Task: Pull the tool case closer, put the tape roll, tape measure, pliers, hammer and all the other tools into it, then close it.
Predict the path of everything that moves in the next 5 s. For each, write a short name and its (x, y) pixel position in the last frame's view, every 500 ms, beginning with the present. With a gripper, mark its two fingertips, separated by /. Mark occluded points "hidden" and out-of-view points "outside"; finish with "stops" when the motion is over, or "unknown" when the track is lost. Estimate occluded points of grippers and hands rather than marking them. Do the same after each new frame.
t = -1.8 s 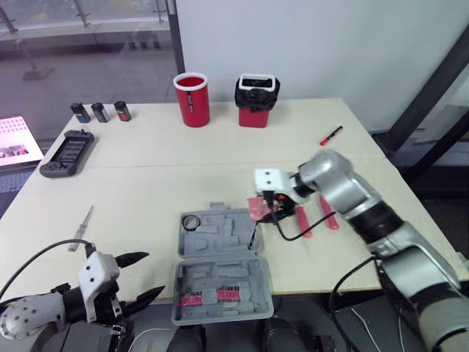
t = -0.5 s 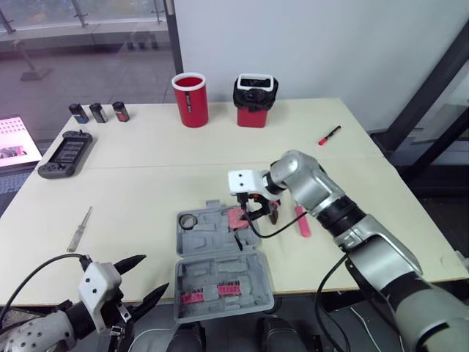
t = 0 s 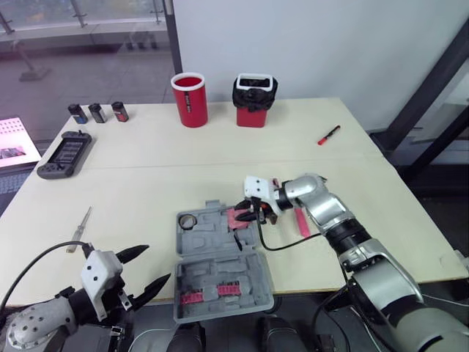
pink and black pliers: (269, 202) (269, 202) (269, 202) (269, 202) (269, 202) (269, 202) (269, 202) (269, 202) (266, 201) (264, 198) (258, 186)
left gripper: (149, 246)/(171, 274) (151, 247)/(171, 275) (142, 241)/(163, 267) (109, 253)/(134, 273) (76, 265)/(106, 279) (75, 260)/(104, 274) (123, 229)/(144, 253) (161, 205)/(175, 237) (161, 206)/(175, 239) (162, 207)/(176, 242) (155, 213)/(171, 246)
right gripper: (234, 208)/(234, 219) (237, 211)/(237, 221) (240, 208)/(238, 218) (279, 215)/(271, 228) (317, 221)/(304, 238) (330, 222)/(313, 240) (306, 213)/(288, 232) (284, 206)/(266, 224) (274, 209)/(257, 220) (269, 206)/(258, 213) (266, 195)/(261, 200)

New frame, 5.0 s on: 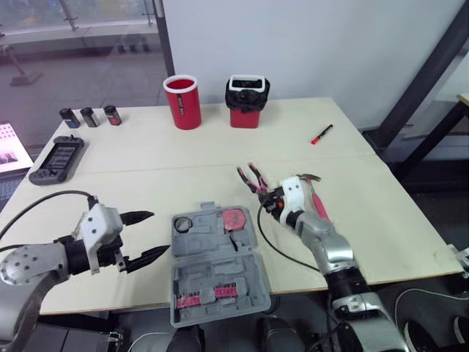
pink and black pliers: (258, 186) (227, 221) (211, 237) (204, 240) stops
left gripper: (155, 213)/(171, 246) (131, 236)/(149, 265) (121, 246)/(141, 273) (121, 246)/(141, 274) (127, 243)/(147, 271) (136, 243)/(155, 274) (131, 246)/(150, 271) (136, 240)/(155, 267) (136, 241)/(155, 267) (149, 254)/(153, 263) (171, 261)/(173, 263)
right gripper: (266, 195)/(261, 200) (242, 215)/(240, 226) (228, 226)/(227, 238) (221, 230)/(219, 241) (215, 211)/(216, 238) (207, 224)/(207, 228) (203, 236)/(203, 240) (210, 229)/(210, 232) (207, 230)/(207, 233) (266, 224)/(265, 227) (259, 246)/(258, 249)

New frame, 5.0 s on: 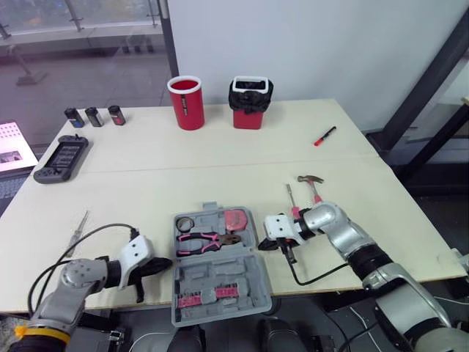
pink tape measure: (235, 219) (239, 217) (241, 210) (240, 201) (237, 199) stops
pink and black pliers: (206, 242) (210, 237) (213, 227) (213, 217) (210, 215) stops
grey tool case: (219, 265) (220, 260) (221, 248) (221, 236) (216, 234) stops
left gripper: (171, 261)/(173, 263) (179, 253)/(181, 255) (185, 241)/(186, 242) (186, 228)/(188, 230) (178, 228)/(179, 230) (123, 239)/(130, 243) (29, 260)/(59, 270) (19, 269)/(38, 275) (112, 231)/(130, 252) (132, 221)/(155, 242) (78, 243)/(90, 252)
right gripper: (259, 246)/(258, 249) (255, 245)/(255, 247) (253, 237)/(253, 239) (251, 226)/(251, 228) (255, 224)/(256, 226) (290, 218)/(287, 225) (350, 213)/(338, 234) (360, 217)/(343, 234) (327, 200)/(307, 215) (289, 189)/(274, 207) (250, 192)/(246, 217)

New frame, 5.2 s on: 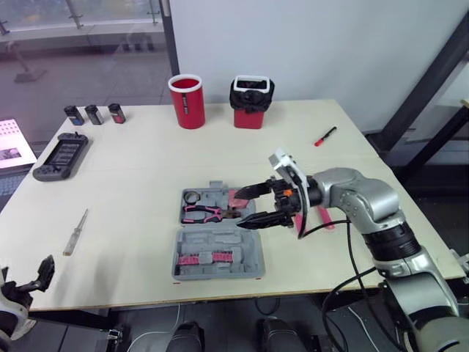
clear tester screwdriver: (75, 235) (75, 235) (75, 235) (75, 235) (73, 237) (81, 237) (105, 234) (106, 240) (109, 240) (113, 238) (139, 235)
left gripper: (50, 256)/(53, 259) (34, 279)/(39, 277) outside (26, 240)/(59, 240) (62, 232)/(71, 243) (92, 227)/(88, 242) (112, 223)/(113, 238) (104, 230)/(123, 234) (107, 233)/(123, 234) (113, 234)/(120, 236) (136, 232)/(143, 235)
right gripper: (234, 196)/(236, 224) (231, 196)/(239, 227) (230, 194)/(241, 225) (234, 191)/(240, 224) (246, 191)/(250, 223) (255, 189)/(258, 220) (260, 184)/(260, 213) (263, 190)/(264, 219) (261, 189)/(262, 219) (259, 188)/(259, 218) (264, 201)/(262, 233)

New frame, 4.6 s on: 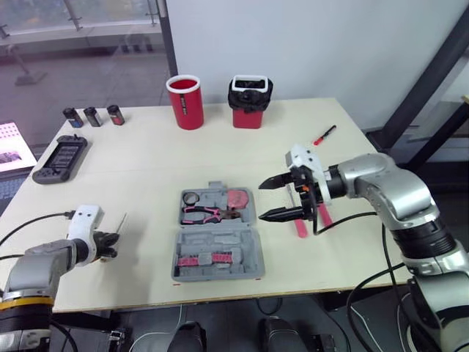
clear tester screwdriver: (114, 238) (145, 234) (175, 231) (199, 230) (212, 232) (209, 229) stops
left gripper: (114, 234)/(119, 236) (142, 231)/(149, 235) (169, 229)/(179, 234) (190, 228)/(202, 234) (202, 230)/(213, 235) (203, 208)/(204, 232) (204, 215)/(204, 227) (216, 227)/(215, 231) (197, 213)/(199, 221) (165, 209)/(175, 221) (133, 210)/(150, 226)
right gripper: (258, 188)/(258, 218) (265, 204)/(263, 236) (272, 221)/(269, 255) (277, 229)/(271, 264) (278, 224)/(270, 257) (276, 224)/(270, 257) (270, 219)/(265, 252) (270, 219)/(266, 253) (284, 218)/(278, 249) (307, 209)/(295, 233) (331, 197)/(313, 215)

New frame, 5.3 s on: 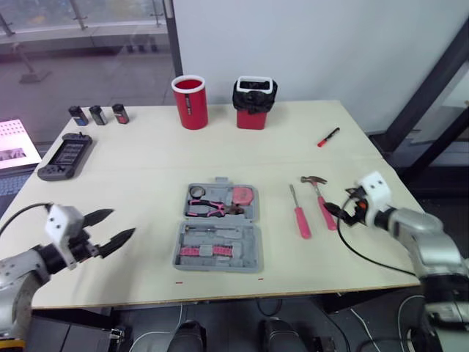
pink-handled hammer: (319, 201) (319, 201) (321, 204) (326, 247) (326, 248) (326, 248) (323, 247) (322, 246) (324, 239) (330, 229) (334, 221)
left gripper: (114, 210)/(136, 228) (137, 200)/(160, 222) (148, 199)/(170, 220) (169, 201)/(188, 223) (171, 202)/(189, 225) (173, 203)/(190, 228) (162, 207)/(183, 230) (157, 209)/(180, 231) (159, 208)/(182, 230) (163, 206)/(185, 228) (166, 204)/(188, 226)
right gripper: (346, 190)/(323, 205) (313, 178)/(306, 196) (315, 181)/(312, 198) (325, 221)/(317, 239) (329, 203)/(324, 228) (334, 186)/(332, 218) (320, 202)/(311, 218) (312, 209)/(313, 225) (320, 211)/(322, 229) (334, 215)/(327, 227) (346, 218)/(331, 226)

